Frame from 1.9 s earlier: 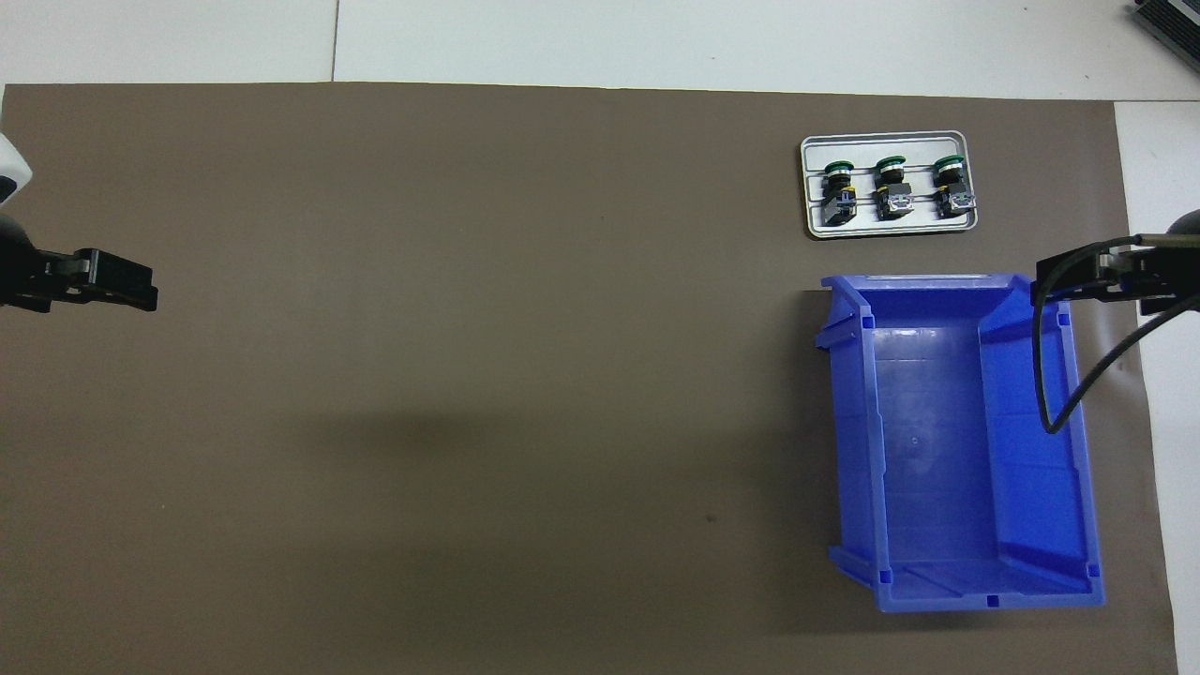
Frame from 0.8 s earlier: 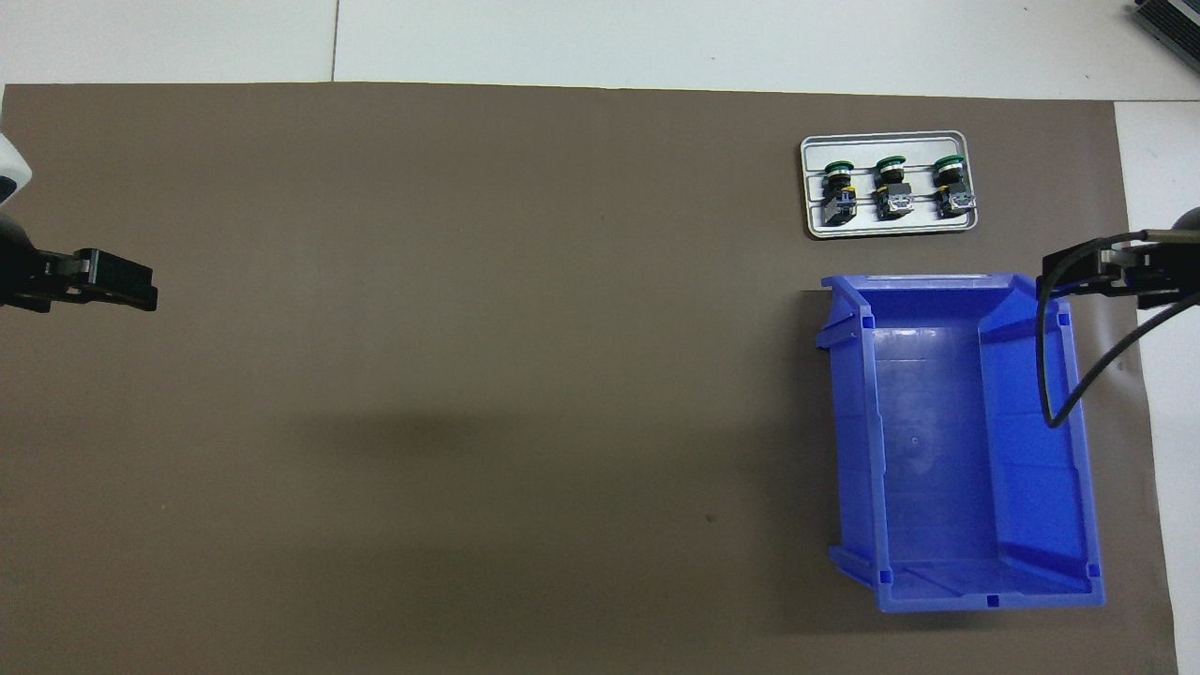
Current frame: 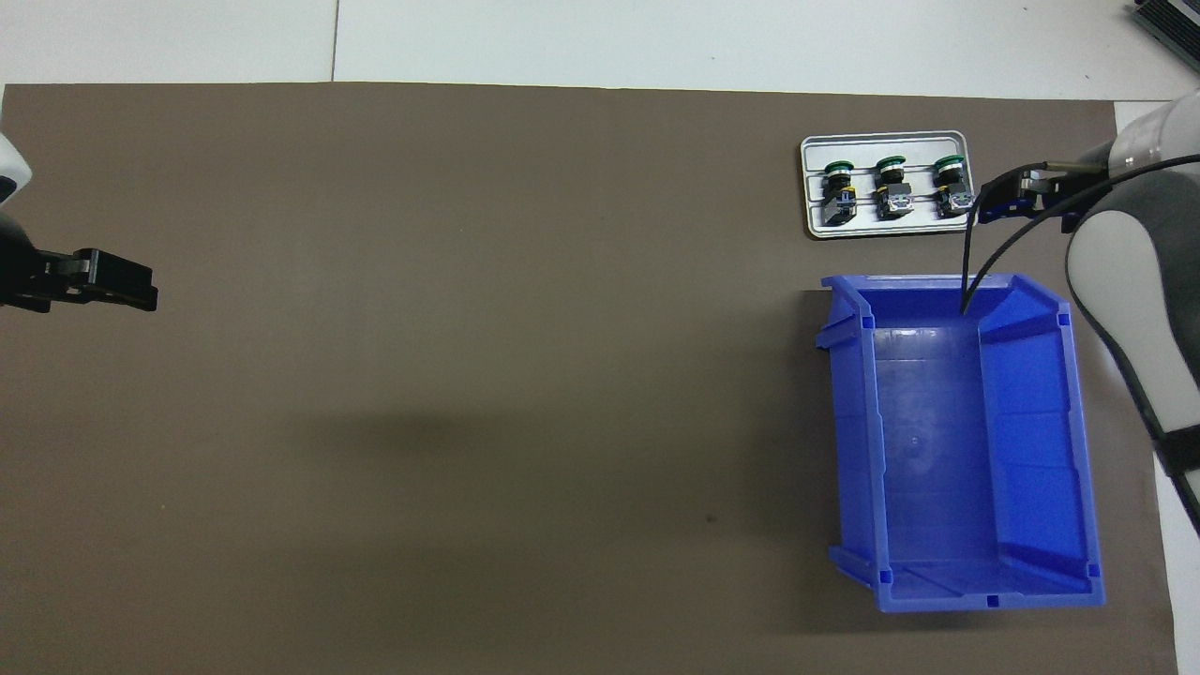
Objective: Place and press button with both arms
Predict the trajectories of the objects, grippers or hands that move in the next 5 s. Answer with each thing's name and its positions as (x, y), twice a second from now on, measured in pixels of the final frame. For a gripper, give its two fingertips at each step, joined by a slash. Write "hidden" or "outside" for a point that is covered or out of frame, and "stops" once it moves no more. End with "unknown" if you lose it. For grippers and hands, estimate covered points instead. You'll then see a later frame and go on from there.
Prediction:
green push button: (893, 189) (893, 189) (893, 189) (893, 189) hidden hidden hidden (831, 181) (679, 221) hidden hidden
robot's right gripper: (1065, 224)/(986, 216) (994, 175)/(928, 169) (944, 162)/(885, 162) (929, 165)/(875, 168) (913, 177)/(863, 180) (904, 179)/(882, 180) (929, 149)/(906, 146) (850, 161)/(830, 147) (694, 224)/(680, 202) (603, 290)/(597, 264) (548, 343)/(548, 319)

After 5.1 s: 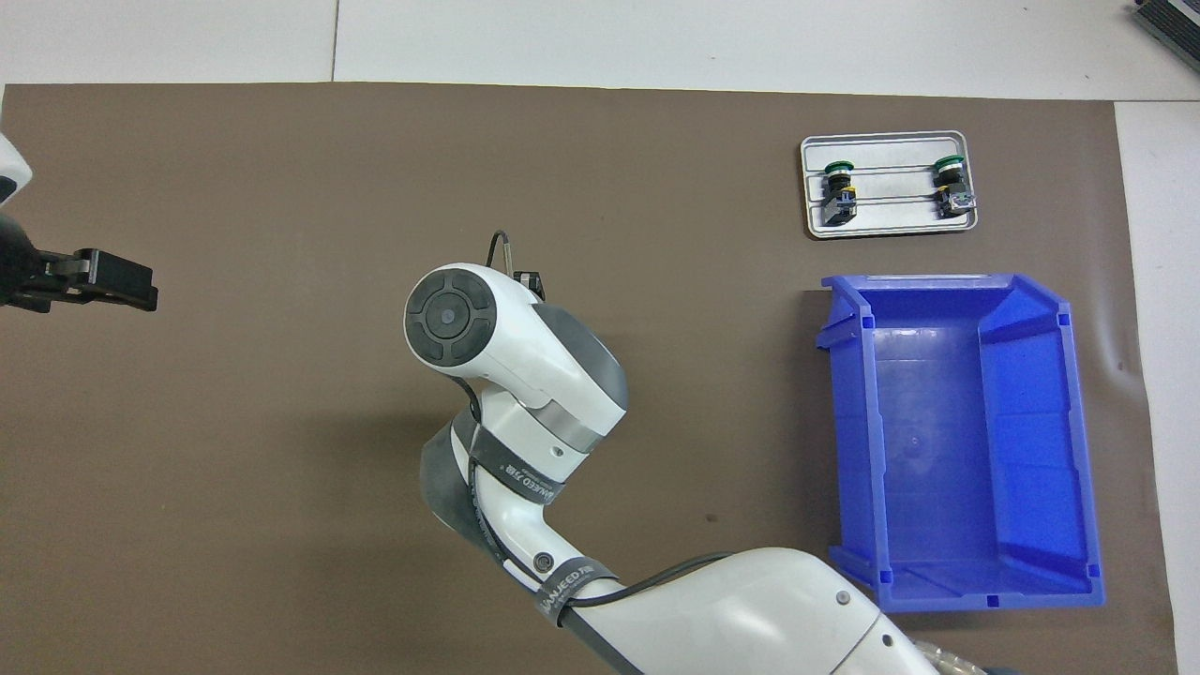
robot's left gripper: (145, 298)/(43, 300) (145, 298)/(43, 300) (145, 298)/(43, 300) (145, 298)/(43, 300) (158, 298)/(57, 298) (230, 300)/(134, 280) (370, 341)/(312, 280) (474, 382)/(452, 310) (519, 401)/(506, 337) (548, 405)/(537, 344) (550, 398)/(539, 338)
robot's right gripper: (542, 347)/(543, 323) (538, 359)/(539, 336) (538, 368)/(540, 345) (530, 390)/(537, 326) (589, 349)/(586, 277) (713, 312)/(697, 232) (856, 292)/(820, 211) (978, 291)/(910, 229) (1077, 307)/(984, 284) (1158, 313)/(1052, 307) (1140, 326)/(1032, 323)

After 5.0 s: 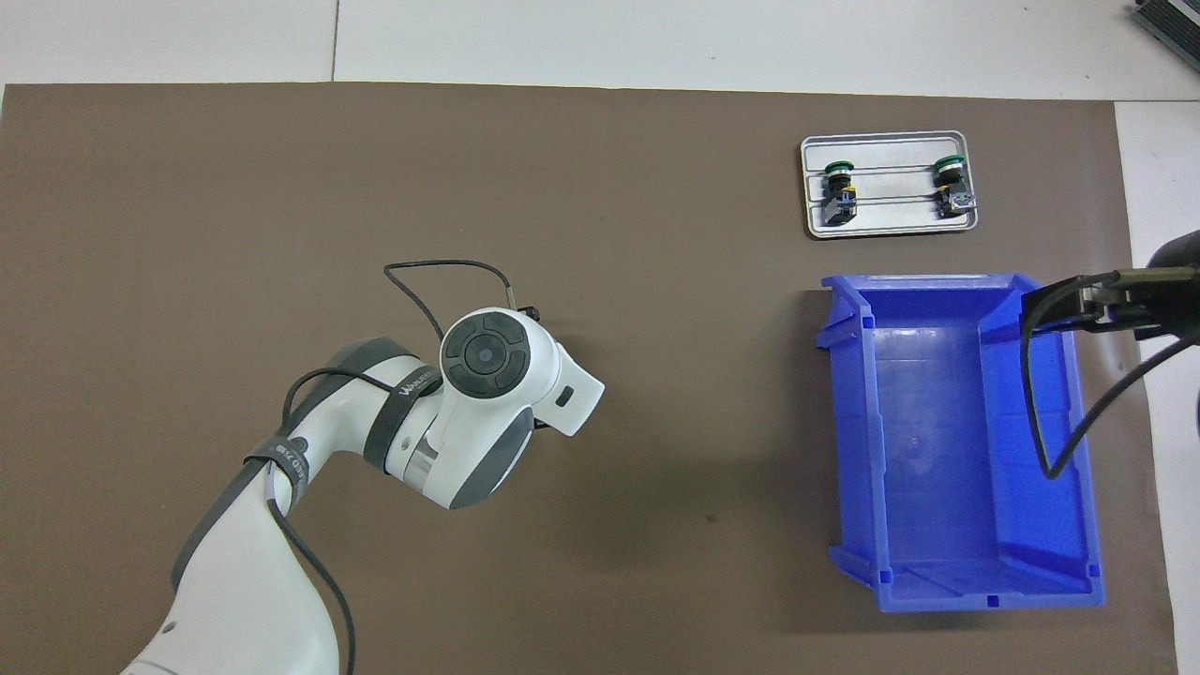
green push button: hidden hidden hidden hidden hidden (388, 341) (382, 330) (372, 312) (378, 305) (393, 304) (416, 325)
robot's left gripper: (550, 398)/(539, 338) (551, 397)/(540, 338) (552, 399)/(541, 341) (548, 381)/(542, 349) (537, 365)/(531, 338) (459, 344)/(450, 316) (361, 330)/(353, 305) (362, 316)/(354, 292) (397, 310)/(386, 288) (412, 307)/(400, 285) (435, 328)/(424, 303)
robot's right gripper: (1138, 327)/(1030, 325) (1127, 338)/(1021, 336) stops

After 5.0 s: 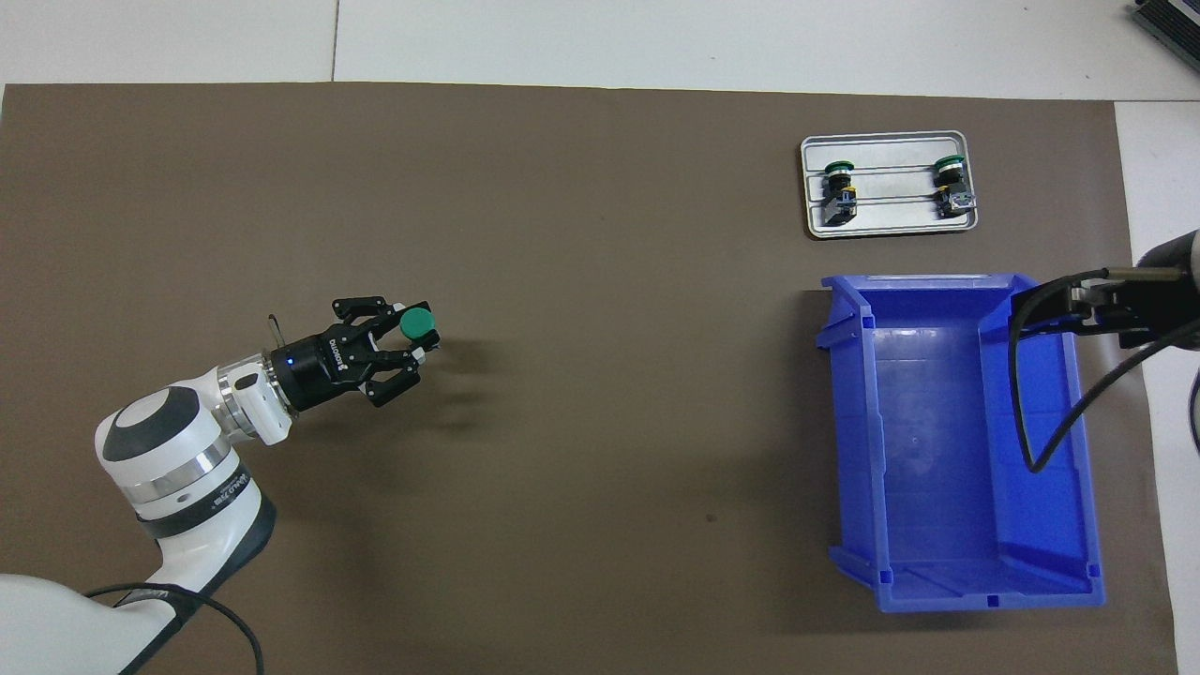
green push button: (418, 326) (469, 316) (490, 323) (499, 340) stops
robot's left gripper: (437, 329)/(426, 304) (497, 319)/(484, 295) (510, 322)/(498, 298) (517, 342)/(506, 317) (517, 350)/(505, 326) (517, 350)/(505, 326) (517, 360)/(500, 325) (516, 379)/(490, 323) (512, 380)/(485, 324) (451, 373)/(427, 317) (368, 273)/(348, 227)

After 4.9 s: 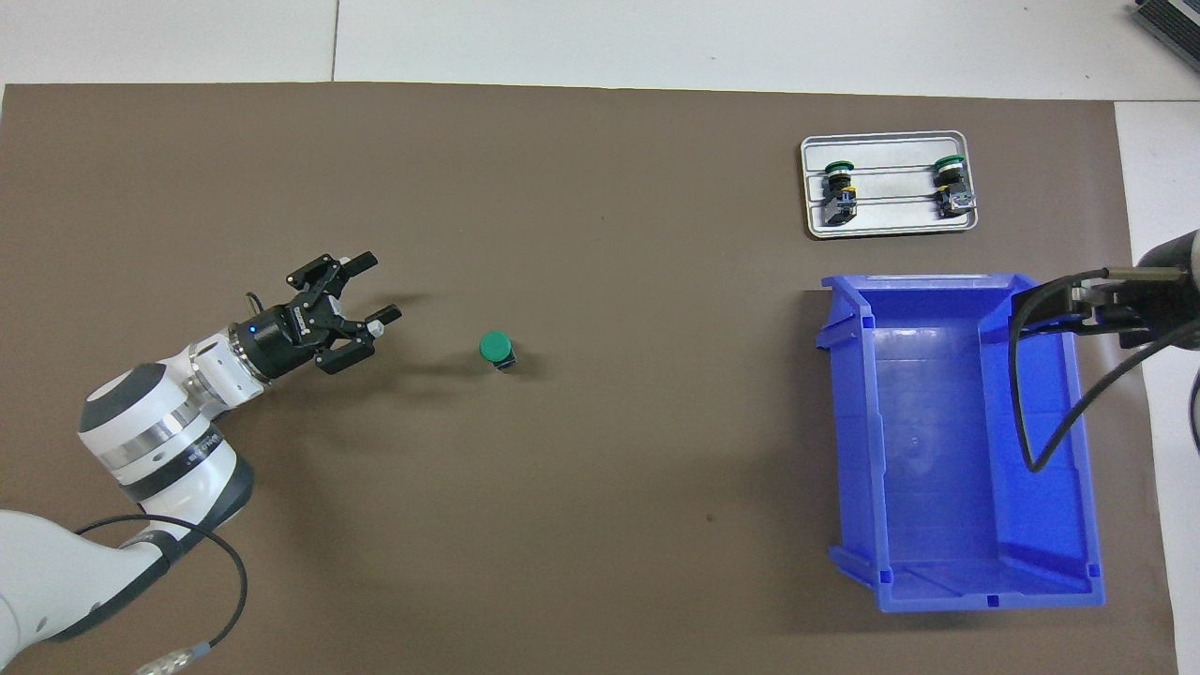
robot's left gripper: (391, 302)/(369, 253) (285, 189)/(282, 153) (259, 185)/(251, 162) (394, 242)/(355, 227) (476, 299)/(431, 289) (478, 316)/(478, 316) (498, 348)/(498, 348) (506, 356)/(506, 355) (505, 357)/(504, 357) (509, 358)/(509, 357) (496, 347)/(495, 347)
robot's right gripper: (1122, 336)/(1018, 329) (1122, 336)/(1018, 329) (1122, 336)/(1018, 329) (1122, 336)/(1018, 329) (1121, 342)/(1017, 334) (1123, 342)/(1018, 334) (1121, 338)/(1017, 330) (1116, 329)/(1012, 323) (1091, 331)/(990, 328) stops

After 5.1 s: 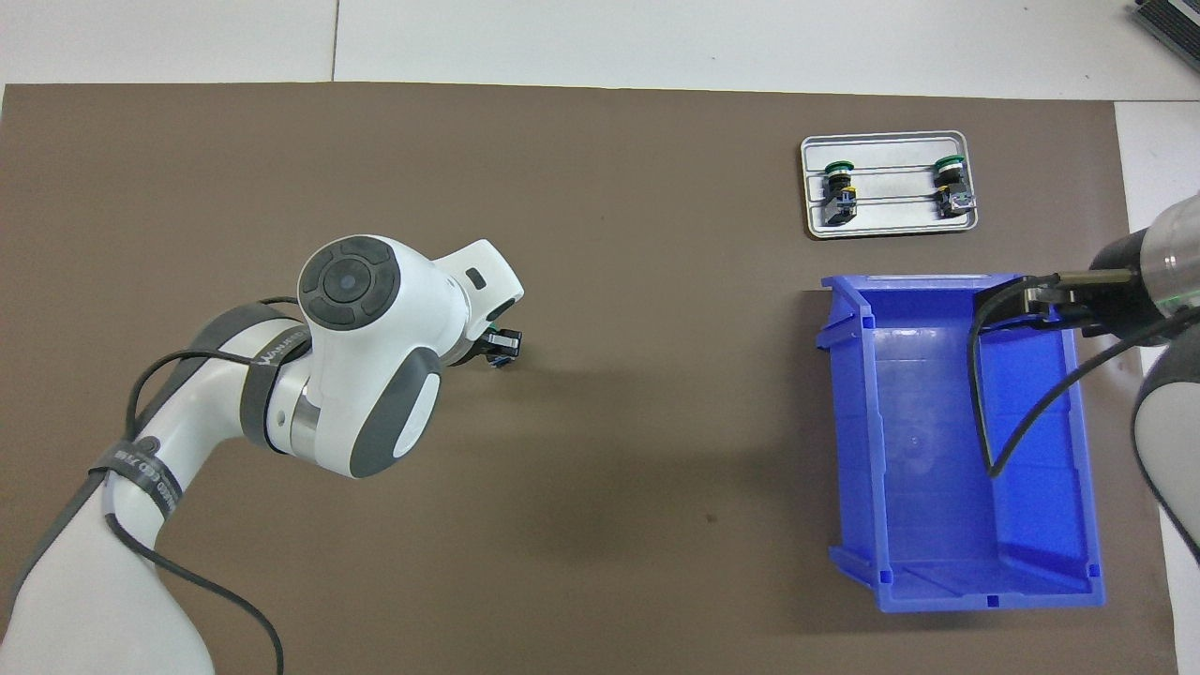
robot's left gripper: (485, 342)/(484, 342) (410, 299)/(410, 299) (230, 256)/(225, 256) (165, 242)/(84, 241) (168, 252)/(71, 251) (166, 286)/(67, 284) (168, 301)/(69, 299) (167, 290)/(67, 288) stops
robot's right gripper: (1084, 325)/(982, 323) (1079, 324)/(977, 322) (985, 313)/(888, 309) (797, 339)/(713, 318) (663, 355)/(596, 314) (590, 359)/(540, 306) (529, 365)/(493, 311) (510, 364)/(477, 312) (522, 375)/(491, 325) (515, 367)/(494, 332) (513, 361)/(497, 336)

